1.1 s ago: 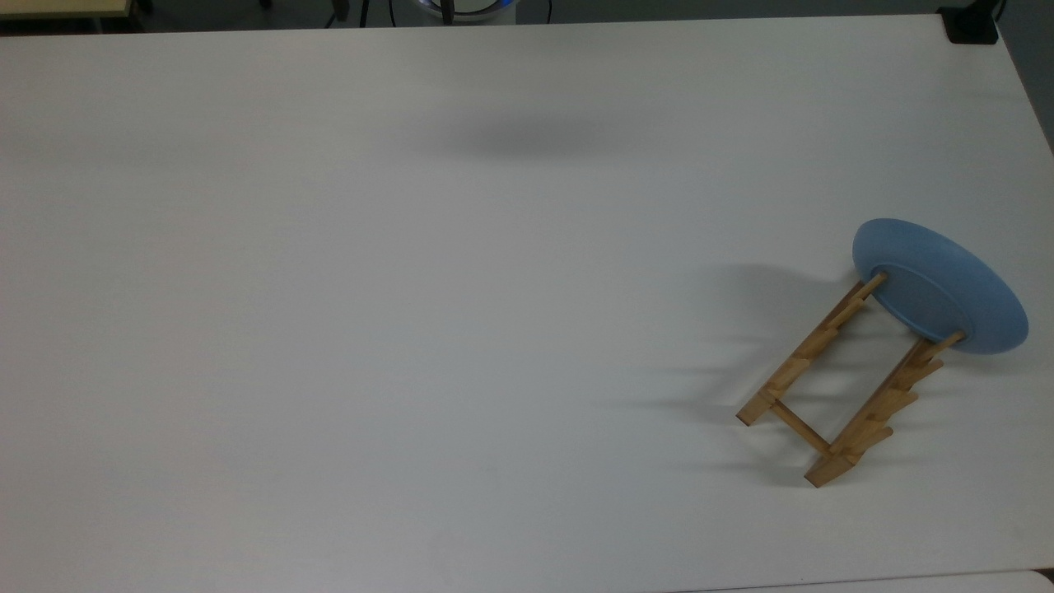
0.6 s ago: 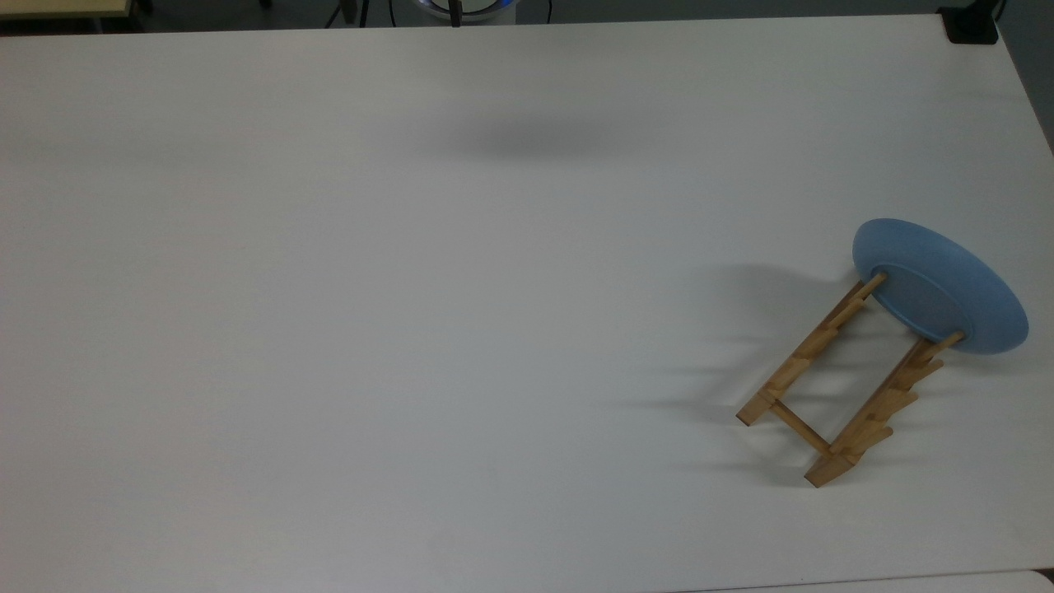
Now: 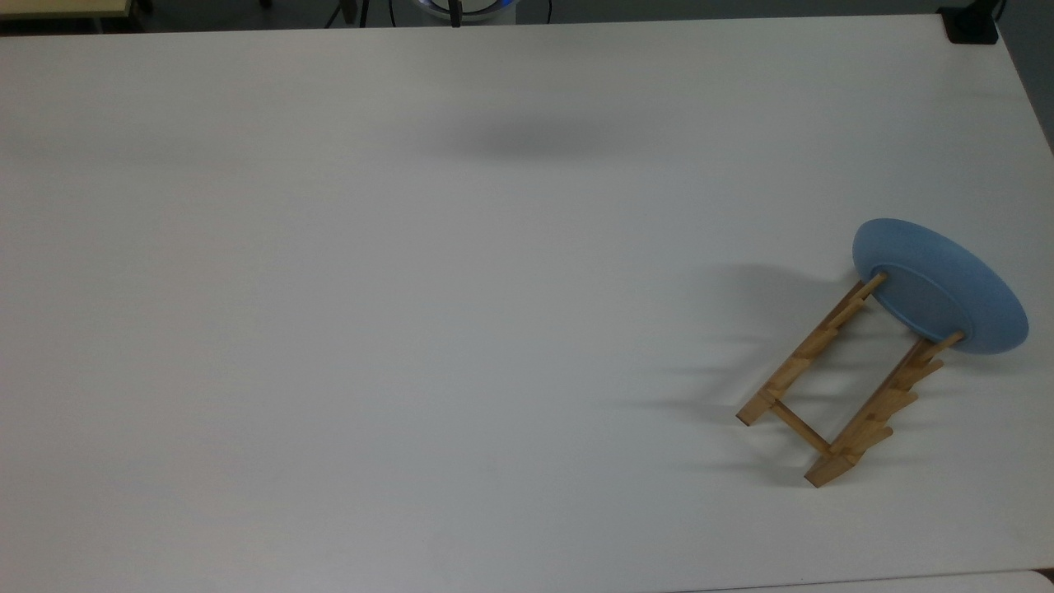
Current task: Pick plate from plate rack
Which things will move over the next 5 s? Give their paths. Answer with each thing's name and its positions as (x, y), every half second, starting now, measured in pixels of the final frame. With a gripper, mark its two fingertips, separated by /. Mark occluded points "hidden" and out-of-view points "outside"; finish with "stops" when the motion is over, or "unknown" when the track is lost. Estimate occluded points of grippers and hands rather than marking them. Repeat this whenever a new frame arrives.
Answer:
blue plate: (940, 287) (940, 287) (940, 287) (940, 287) (940, 287) (940, 287) (940, 287) (940, 287) (941, 286) (949, 287) (975, 286)
gripper: (358, 21)/(454, 24) (358, 20)/(454, 24) (359, 21)/(455, 25) (446, 35)/(539, 14) (660, 70)/(748, 57) (806, 129)/(892, 126) (854, 185)/(937, 188) (890, 203)/(969, 208) (884, 225)/(956, 230) (899, 247)/(917, 248) (909, 247)/(915, 248)

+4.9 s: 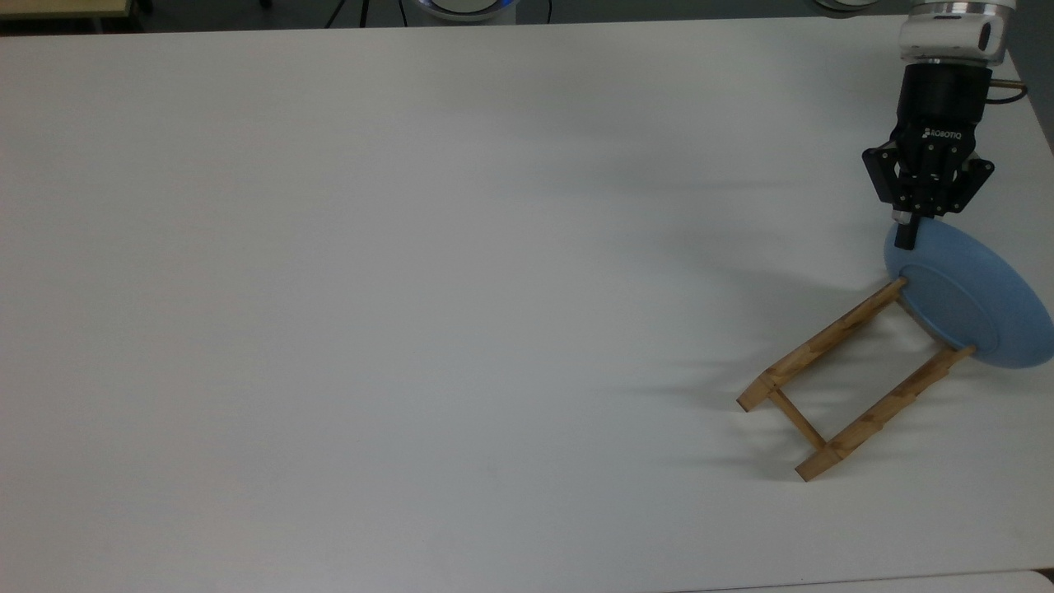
blue plate: (970, 292) (991, 269) (892, 198) (687, 87) (561, 114) (498, 175) (475, 195) (476, 205) stops
gripper: (906, 248)/(912, 248) (921, 227)/(929, 227) (812, 145)/(821, 146) (612, 46)/(620, 45) (478, 110)/(484, 108) (431, 177)/(437, 175) (408, 193)/(415, 191) (377, 201)/(430, 188) (345, 143)/(424, 136) outside outside

